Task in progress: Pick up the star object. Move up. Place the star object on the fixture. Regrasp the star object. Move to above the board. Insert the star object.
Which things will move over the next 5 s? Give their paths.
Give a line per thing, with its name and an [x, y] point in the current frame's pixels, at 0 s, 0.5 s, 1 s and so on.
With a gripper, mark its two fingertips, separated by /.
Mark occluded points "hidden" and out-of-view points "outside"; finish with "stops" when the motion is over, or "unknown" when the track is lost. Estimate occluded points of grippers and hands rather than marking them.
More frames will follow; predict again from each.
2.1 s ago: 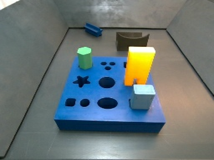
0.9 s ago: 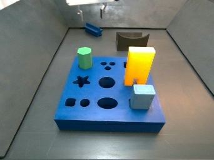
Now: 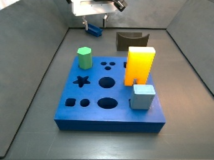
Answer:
blue star-shaped peg: [93, 30] [93, 30] [94, 30] [93, 30] [93, 30] [93, 25] [93, 19] [93, 13] [92, 8] [92, 3] [93, 0]
gripper: [104, 28]/[88, 30] [103, 31]/[88, 34] [99, 34]/[91, 36] [98, 34]/[91, 35] [97, 34]/[91, 35] [97, 28]/[91, 30] [98, 23]/[91, 24] [98, 17]/[91, 19] [98, 12]/[91, 13] [97, 6]/[90, 8] outside

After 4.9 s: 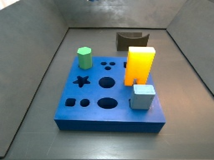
blue star-shaped peg: [92, 0] [97, 0] [108, 7] [118, 11] [133, 2] [134, 3] [134, 4] [134, 9] [133, 19] [133, 30] [133, 33]
gripper: outside/[89, 1] [103, 3]/[94, 4] [114, 12]/[104, 12] [124, 18]/[114, 18] [138, 9]/[128, 9] [141, 4]/[131, 5] [142, 4]/[131, 5] [139, 14]/[129, 14] [138, 30]/[129, 30] [138, 38]/[129, 37] [145, 33]/[125, 32]

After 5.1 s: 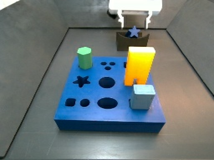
gripper: [146, 30]/[125, 30] [149, 15]/[127, 14] [154, 1]/outside [154, 2]/outside [152, 2]/outside [151, 1]/outside outside outside [147, 2]/outside [143, 20]/[122, 20] [141, 32]/[122, 33]

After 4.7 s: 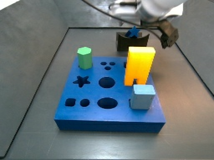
blue star-shaped peg: [133, 33] [133, 33] [133, 33] [133, 27] [134, 11] hidden hidden hidden hidden [105, 0] [98, 8]
gripper: [142, 25]/[122, 25] [141, 35]/[122, 36] [141, 35]/[122, 36] [138, 29]/[129, 29] [140, 12]/[130, 12] outside outside outside outside outside outside

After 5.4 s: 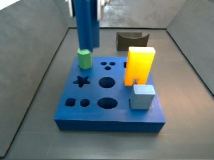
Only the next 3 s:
blue star-shaped peg: [88, 23] [86, 38] [85, 53] [84, 65] [81, 66] [80, 68] [82, 75]
gripper: [98, 21]/[79, 19] [98, 52]/[83, 48] [95, 61]/[81, 57] [92, 64]/[79, 60] [89, 65]/[76, 59] [88, 66]/[75, 60] [89, 69]/[77, 63]

